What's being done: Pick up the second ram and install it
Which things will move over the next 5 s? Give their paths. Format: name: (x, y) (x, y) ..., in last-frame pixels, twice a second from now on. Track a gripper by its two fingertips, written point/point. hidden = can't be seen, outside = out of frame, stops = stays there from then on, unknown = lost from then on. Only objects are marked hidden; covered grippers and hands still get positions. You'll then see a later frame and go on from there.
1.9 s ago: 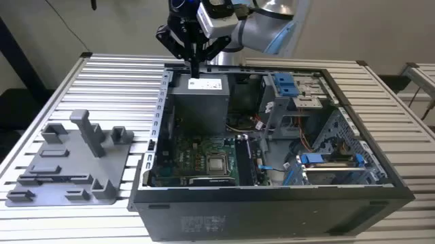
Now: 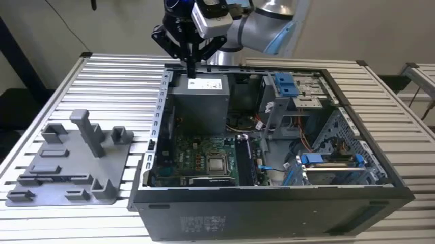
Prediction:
gripper: (191, 75)/(191, 75) (189, 75)/(189, 75) (186, 75)/(186, 75) (183, 75)/(182, 75) (176, 75)/(176, 75) (170, 76)/(169, 76) (164, 76)/(164, 76) (159, 76)/(159, 76) (154, 76)/(153, 76) (149, 76)/(149, 76) (144, 77)/(144, 77)

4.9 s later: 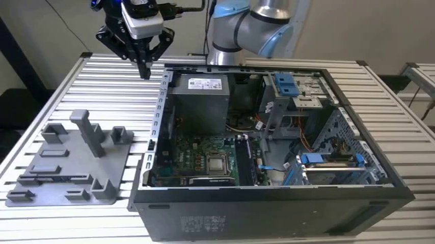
gripper: (145, 77)/(145, 77) (140, 77)/(140, 77) (135, 77)/(134, 77) (130, 77)/(130, 77) (125, 77)/(124, 77) (119, 78)/(119, 78) (113, 78)/(113, 78) (108, 78)/(108, 78) (103, 79)/(103, 79) (96, 80)/(95, 80) (89, 81)/(89, 81)

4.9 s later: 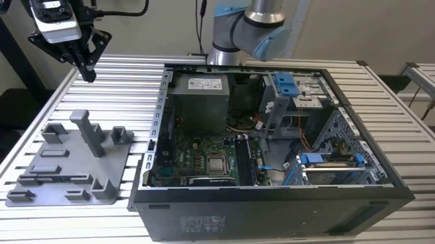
gripper: (90, 80)/(90, 80) (83, 82)/(83, 82) (75, 85)/(74, 85) (68, 87)/(67, 87) (60, 89)/(60, 89) (57, 90)/(57, 90) (55, 90)/(55, 90) (52, 91)/(52, 91) (50, 92)/(50, 92) (48, 95)/(48, 95) (44, 99)/(44, 99)

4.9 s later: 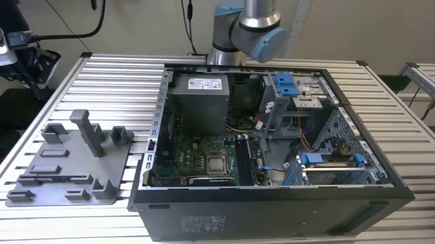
gripper: (45, 98)/(45, 98) (41, 104)/(40, 104) (37, 109)/(37, 109) (34, 114)/(33, 114) (31, 119)/(31, 119) (30, 124)/(30, 124) (29, 128)/(29, 128) stops

